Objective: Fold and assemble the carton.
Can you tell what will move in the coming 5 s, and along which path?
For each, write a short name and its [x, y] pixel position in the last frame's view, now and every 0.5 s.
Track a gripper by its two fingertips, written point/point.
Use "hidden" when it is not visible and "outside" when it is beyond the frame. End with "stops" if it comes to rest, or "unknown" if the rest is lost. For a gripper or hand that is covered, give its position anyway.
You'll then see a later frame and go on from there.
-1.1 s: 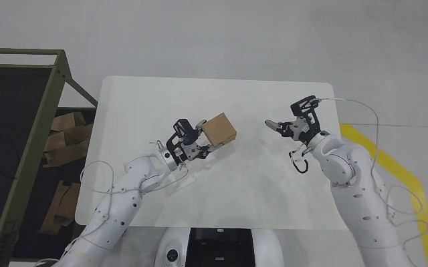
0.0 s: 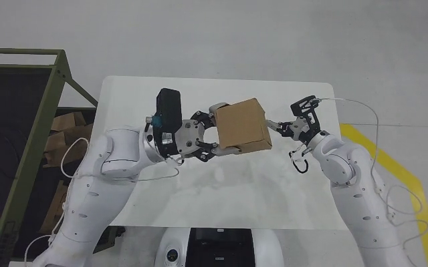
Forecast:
brown cardboard carton: [243, 126] [249, 123] [247, 123] [240, 127] [233, 131] [225, 130] [215, 109] [196, 120] [197, 124] [202, 134] [206, 144]
left gripper: [231, 105]/[241, 150] [238, 99]/[246, 150] [233, 97]/[239, 151] [226, 98]/[231, 158] [220, 99]/[223, 164] [213, 99]/[217, 163] [203, 91]/[218, 132] [185, 105]/[198, 138] [187, 110]/[200, 141] [193, 120]/[202, 148] [200, 130]/[205, 156]

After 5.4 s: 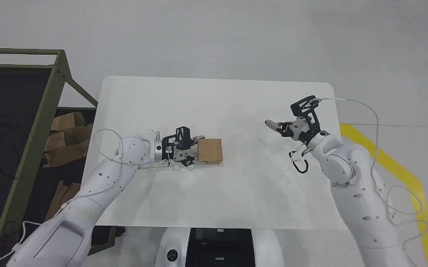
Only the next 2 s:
left gripper: [205, 138]/[207, 162] [204, 136]/[207, 166] [203, 133]/[206, 168] [194, 126]/[200, 162] [161, 110]/[182, 143]
right gripper: [265, 121]/[267, 124] [265, 121]/[267, 124] [265, 121]/[267, 124] [266, 118]/[268, 122] [271, 111]/[272, 114]

